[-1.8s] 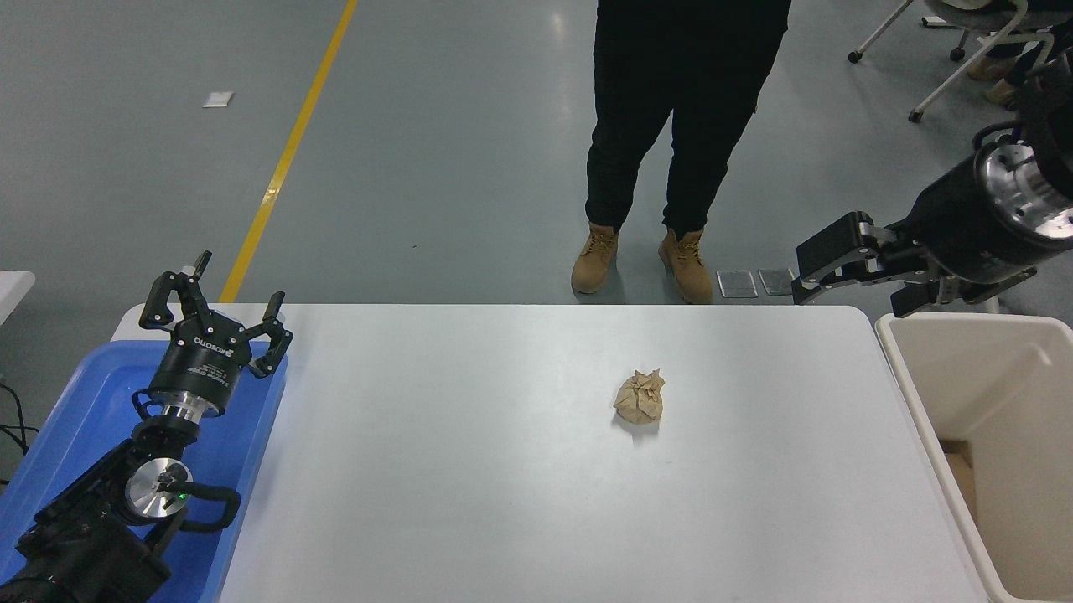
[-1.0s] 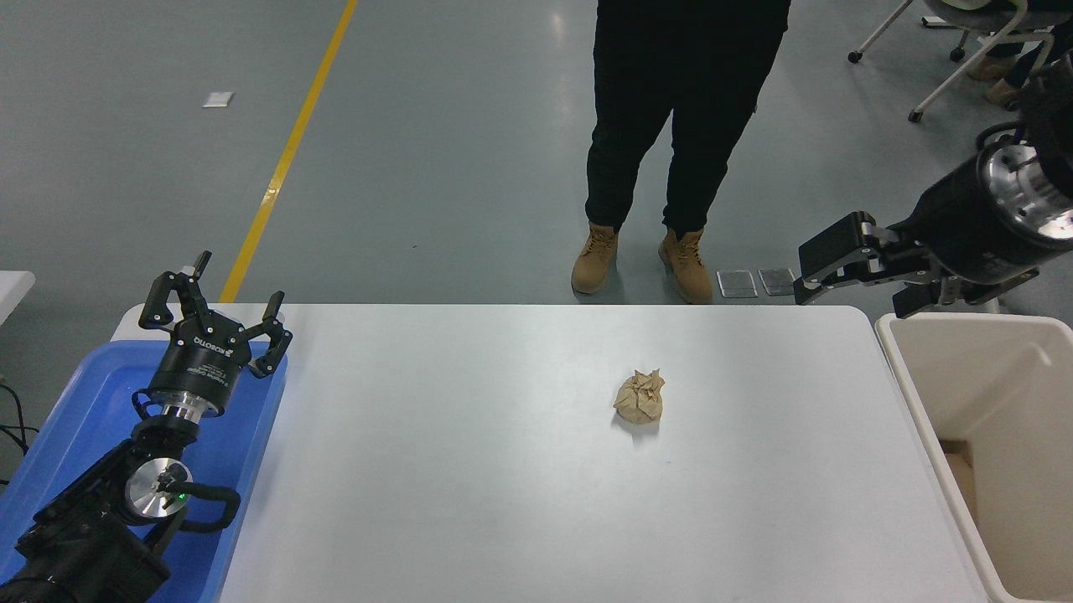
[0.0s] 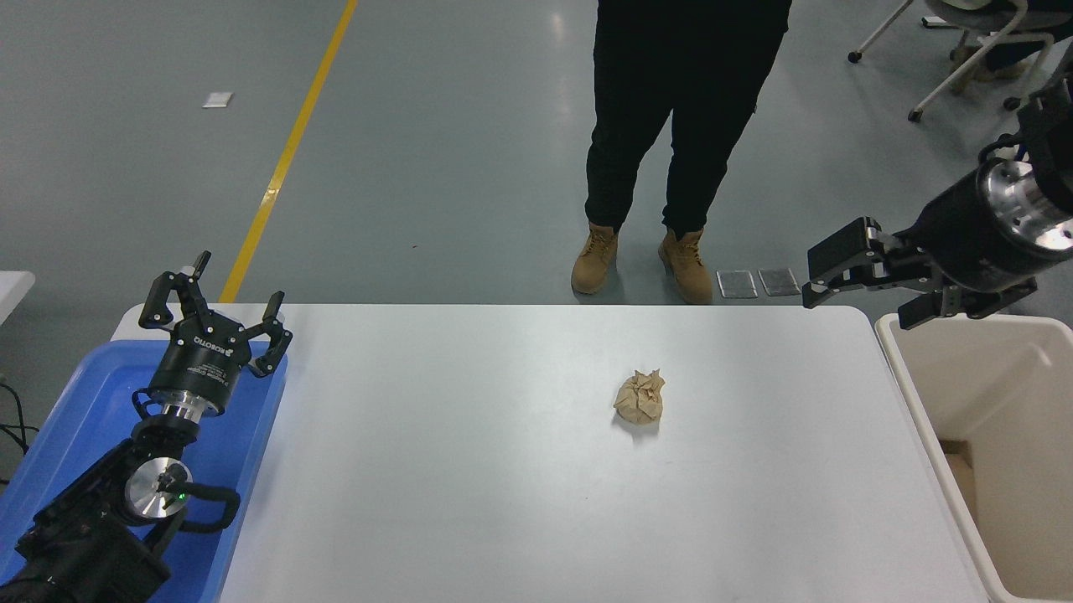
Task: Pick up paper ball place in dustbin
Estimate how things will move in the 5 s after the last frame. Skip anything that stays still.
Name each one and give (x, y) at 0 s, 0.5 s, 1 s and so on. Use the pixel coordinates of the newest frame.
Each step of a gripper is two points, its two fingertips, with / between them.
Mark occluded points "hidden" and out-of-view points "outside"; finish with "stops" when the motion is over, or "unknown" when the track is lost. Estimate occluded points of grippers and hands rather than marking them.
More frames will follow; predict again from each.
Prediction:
robot's right gripper: (812, 299)/(901, 321) (857, 256)/(938, 286) (971, 238)/(1046, 273) (1057, 276)/outside outside (1057, 389)/outside (1047, 406)/outside (973, 349)/(1026, 401) (801, 259)/(854, 296) (686, 262)/(751, 284) (664, 319)/(741, 332)

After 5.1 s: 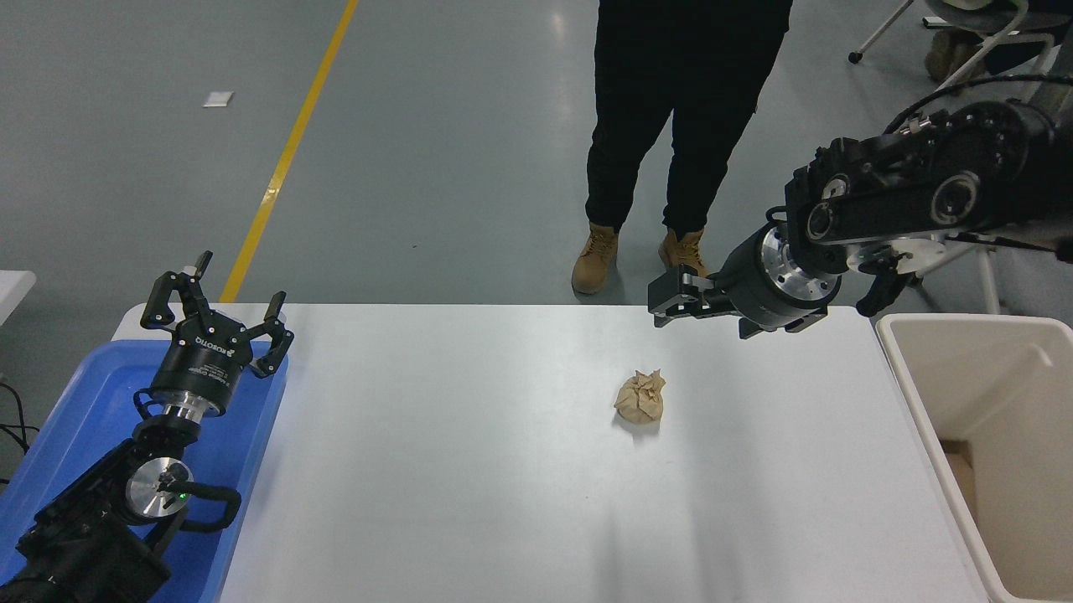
crumpled brown paper ball: (639, 399) (639, 399) (639, 399) (639, 399) (639, 399) (639, 399) (639, 399) (639, 403) (642, 410) (614, 379) (668, 277)
robot's right gripper: (660, 322)/(738, 333) (638, 343)/(715, 350) (632, 362)/(698, 373) (645, 371)/(706, 388) (649, 362)/(704, 388) (652, 359)/(703, 389) (637, 369)/(686, 401) (656, 389)/(656, 389) (657, 395)/(657, 395) (626, 353)/(626, 353) (684, 247)/(684, 247)

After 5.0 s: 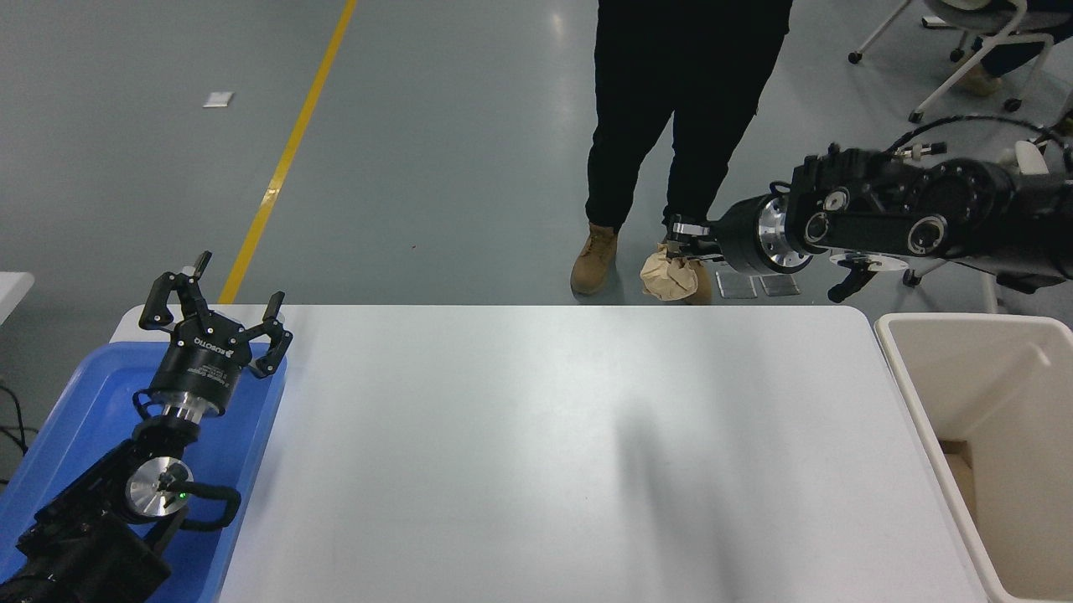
crumpled brown paper ball: (669, 275) (719, 174) (749, 169) (917, 218) (1021, 248) hidden (1053, 464) (1046, 476) hidden hidden hidden
robot's right gripper: (686, 245)/(686, 245) (733, 143)/(733, 143) (767, 143)/(767, 143) (939, 165)/(939, 165) outside outside (1069, 427)/outside (1071, 420)/outside (1038, 280)/outside (905, 167)/(979, 205) (827, 241)/(916, 261)

